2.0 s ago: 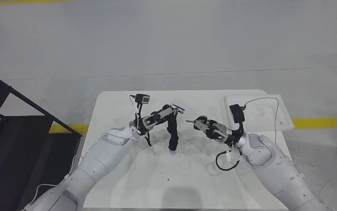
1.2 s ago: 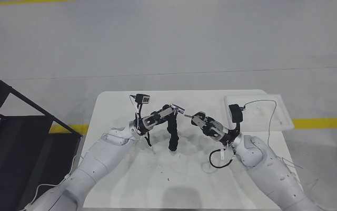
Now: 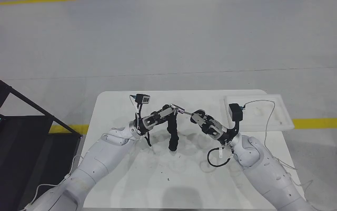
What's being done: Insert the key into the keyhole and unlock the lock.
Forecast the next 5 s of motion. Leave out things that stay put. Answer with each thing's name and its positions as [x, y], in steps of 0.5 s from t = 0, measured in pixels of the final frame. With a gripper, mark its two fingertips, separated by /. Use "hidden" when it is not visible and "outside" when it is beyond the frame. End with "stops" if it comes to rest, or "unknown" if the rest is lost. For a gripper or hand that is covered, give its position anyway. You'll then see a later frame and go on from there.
right gripper: [193, 116]/[194, 114] [192, 115]/[193, 114] [191, 115]/[193, 114] [190, 115]/[192, 114] [190, 115]/[191, 113] [190, 115]/[192, 113] [189, 114]/[191, 112] [188, 113]/[189, 111] [186, 112]/[188, 110] [186, 114]/[189, 110] [189, 114]/[193, 109]

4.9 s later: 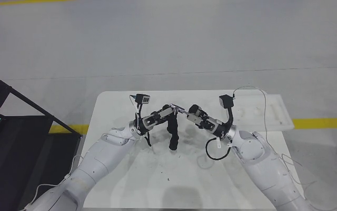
black sleeved chain lock: [173, 124] [175, 120] [182, 127] [183, 127] [183, 127] [183, 125] [184, 127] [180, 124] [184, 127] stops
left gripper: [173, 109]/[168, 107] [176, 105]/[171, 103] [179, 110]/[173, 107] [179, 111]/[173, 108] [180, 112]/[174, 108] [181, 111]/[174, 109] [182, 113]/[176, 110] [178, 111]/[172, 108] [182, 113]/[176, 110] stops
right gripper: [187, 116]/[192, 109] [195, 108]/[197, 112] [191, 103]/[200, 113] [191, 102]/[199, 114] [191, 101]/[198, 114] [189, 101]/[196, 114] [186, 102]/[194, 114] [195, 104]/[203, 115] [183, 110]/[196, 114] [182, 111]/[195, 112] [179, 113]/[193, 112]

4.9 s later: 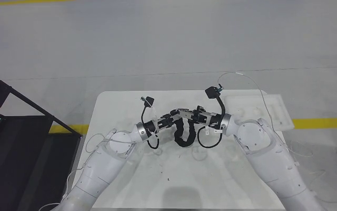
silver key: [193, 111] [193, 111] [192, 114] [190, 118] [190, 117] [196, 123] [197, 123] [197, 128] [198, 130] [198, 132] [195, 135]
black sleeved chain lock: [184, 128] [184, 128] [182, 129] [178, 131] [175, 132] [181, 139] [181, 138] [181, 142] [182, 143] [181, 146] [179, 150]
left gripper: [183, 114]/[176, 111] [183, 115]/[177, 112] [181, 118]/[175, 114] [177, 123]/[171, 117] [176, 122]/[171, 116] [183, 130]/[177, 123] [185, 130]/[179, 122] [185, 134]/[179, 127] [186, 136]/[179, 128] [183, 139]/[178, 131] [179, 142]/[174, 134]
right gripper: [180, 113]/[193, 112] [178, 114]/[192, 111] [186, 116]/[201, 108] [200, 120]/[215, 104] [201, 125]/[215, 105] [201, 125]/[215, 105] [201, 125]/[215, 105] [204, 128]/[218, 103] [200, 133]/[212, 107] [196, 139]/[205, 112] [194, 142]/[201, 116]

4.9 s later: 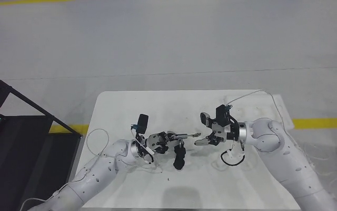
silver key: [195, 135] [194, 136] [194, 136] [194, 136] [193, 137] [193, 136] [194, 135] [193, 133] [191, 126] [188, 120] [185, 114]
black sleeved chain lock: [179, 150] [178, 150] [178, 150] [178, 150] [178, 151] [177, 151] [177, 150] [177, 149] [176, 145] [175, 140] [174, 135]
left gripper: [179, 142]/[174, 133] [178, 143]/[174, 134] [177, 143]/[173, 134] [177, 143]/[173, 134] [177, 143]/[173, 134] [177, 143]/[173, 134] [177, 143]/[173, 134] [177, 142]/[173, 133] [175, 136]/[170, 128] [174, 130]/[167, 123] [172, 124]/[164, 119]
right gripper: [194, 143]/[202, 114] [195, 141]/[198, 122] [194, 139]/[196, 129] [193, 139]/[194, 133] [191, 138]/[192, 135] [191, 137]/[192, 134] [193, 134]/[194, 133] [193, 133]/[195, 135] [193, 133]/[195, 131] [193, 133]/[194, 127] [191, 131]/[192, 123]

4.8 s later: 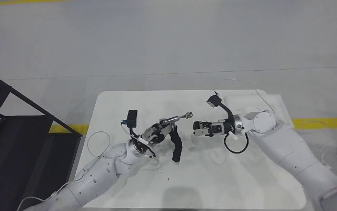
silver key: [187, 116] [182, 111] [177, 106] [173, 102] [172, 102] [172, 102] [171, 107] [168, 118] [165, 130] [172, 130] [171, 123]
black sleeved chain lock: [174, 137] [174, 133] [173, 128] [173, 125] [175, 126] [178, 128] [181, 131] [185, 138] [189, 145] [188, 156] [188, 157]
left gripper: [173, 127]/[165, 120] [171, 121]/[163, 117] [170, 116]/[162, 113] [169, 112]/[161, 110] [169, 112]/[161, 110] [169, 112]/[161, 110] [169, 116]/[160, 114] [168, 125]/[160, 123] [166, 135]/[160, 132] [174, 134]/[167, 131] [174, 131]/[167, 132]
right gripper: [193, 132]/[194, 125] [187, 129]/[189, 120] [180, 126]/[184, 116] [176, 124]/[181, 112] [183, 124]/[187, 116] [190, 124]/[193, 119] [197, 125]/[199, 121] [203, 126]/[205, 122] [209, 127]/[211, 123] [192, 139]/[194, 135] [189, 139]/[193, 133]

